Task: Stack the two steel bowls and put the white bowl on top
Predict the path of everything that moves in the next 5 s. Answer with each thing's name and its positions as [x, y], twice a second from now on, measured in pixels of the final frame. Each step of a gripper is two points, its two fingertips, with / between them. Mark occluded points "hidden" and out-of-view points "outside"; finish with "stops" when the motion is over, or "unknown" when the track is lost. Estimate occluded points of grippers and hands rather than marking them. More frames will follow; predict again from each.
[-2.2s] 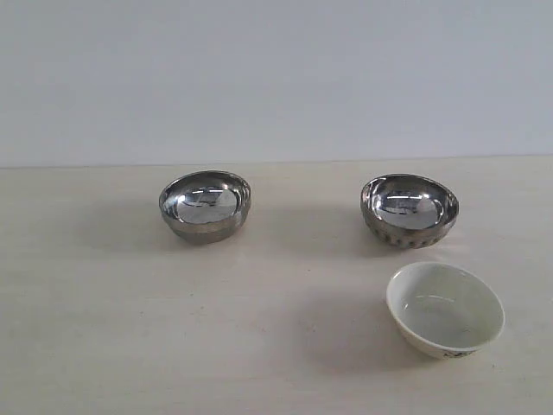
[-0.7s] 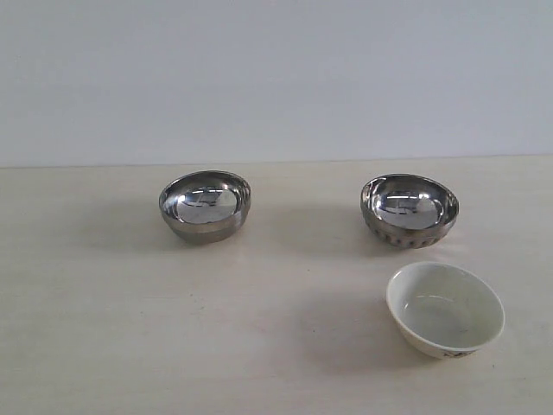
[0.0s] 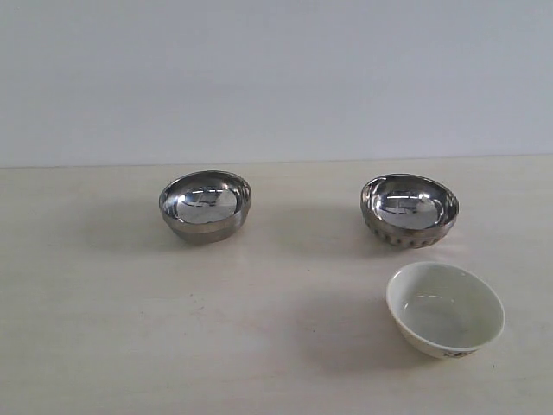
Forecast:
smooth steel bowl: [205, 207] [205, 207] [205, 207] [205, 207] [205, 207] [204, 209] [206, 211] [236, 217] [272, 258] [283, 283] [289, 299]
robot's left gripper: outside outside [102, 178]/[105, 178] [159, 176]/[201, 172] [161, 213]/[201, 210] [173, 217]/[193, 214] [181, 216]/[191, 215] [217, 210]/[225, 208] [264, 254]/[272, 254] [278, 278]/[287, 280] [274, 281]/[283, 283]

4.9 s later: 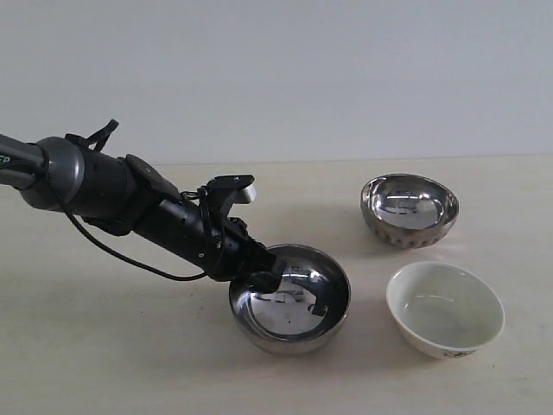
robot's left gripper: [274, 281]/[283, 283] [266, 277]/[291, 284] [261, 218]/[293, 226] [239, 99]/[241, 99] [75, 99]/[78, 99] outside outside outside outside stops

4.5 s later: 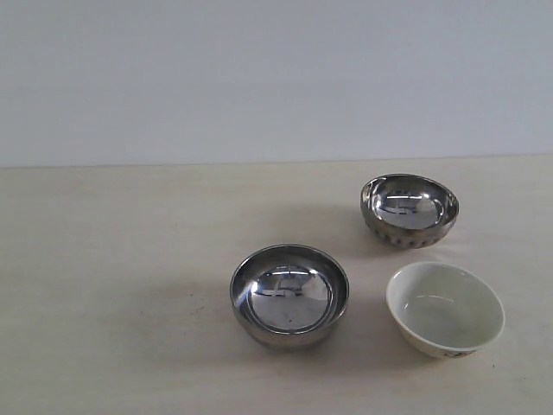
robot's right gripper: outside outside outside outside outside outside outside outside outside [489, 136]/[551, 138] [438, 191]/[489, 194]

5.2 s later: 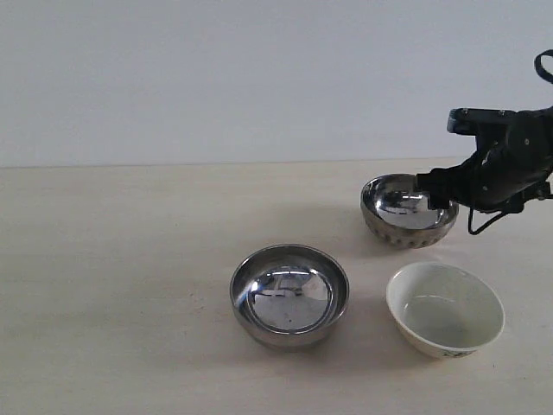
dimpled steel bowl: [410, 211] [415, 210] [416, 209] [339, 197] [280, 197] [292, 239] [290, 256] [289, 272] [290, 276] [294, 280] [297, 282]
robot's right gripper: [430, 205]/[478, 208] [434, 223]/[453, 226] [439, 192]/[457, 193] [397, 136]/[415, 138] [285, 179]/[300, 180] [302, 221]/[317, 219] [303, 237]/[317, 233] [297, 242]/[312, 238] [297, 249]/[311, 245] [299, 251]/[313, 246] [290, 248]/[317, 240]

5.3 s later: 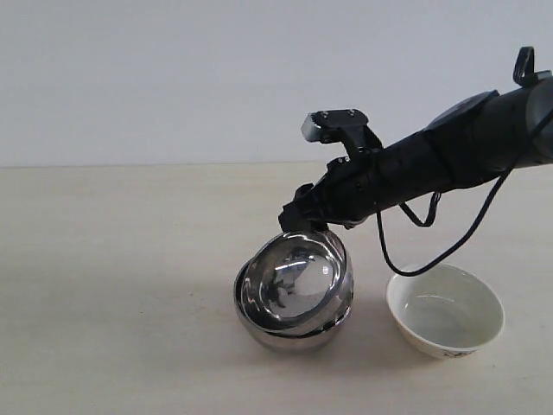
robot's right gripper: [278, 223]/[305, 215] [286, 167]/[286, 167] [336, 178]/[336, 178] [334, 240]/[334, 240] [325, 266]/[325, 266] [324, 284]/[325, 284] [331, 244]/[331, 244] [356, 246]/[356, 246] [347, 259]/[347, 259] [343, 248]/[343, 248] [302, 272]/[302, 272]

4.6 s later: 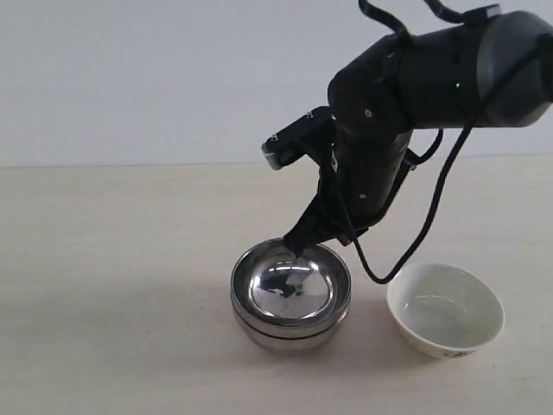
white ceramic bowl: [445, 310] [445, 310] [445, 310] [445, 310] [445, 310] [440, 307] [429, 301] [422, 260] [363, 205] [313, 237] [290, 271]
robot's right gripper: [341, 238]/[341, 238] [301, 289]/[301, 289] [288, 315]/[288, 315] [417, 220]/[417, 220] [460, 285]/[503, 273] [441, 320]/[481, 309] [450, 311]/[463, 307] [452, 257]/[452, 257] [391, 191]/[391, 191] [307, 247]/[307, 247] [322, 268]/[322, 268]

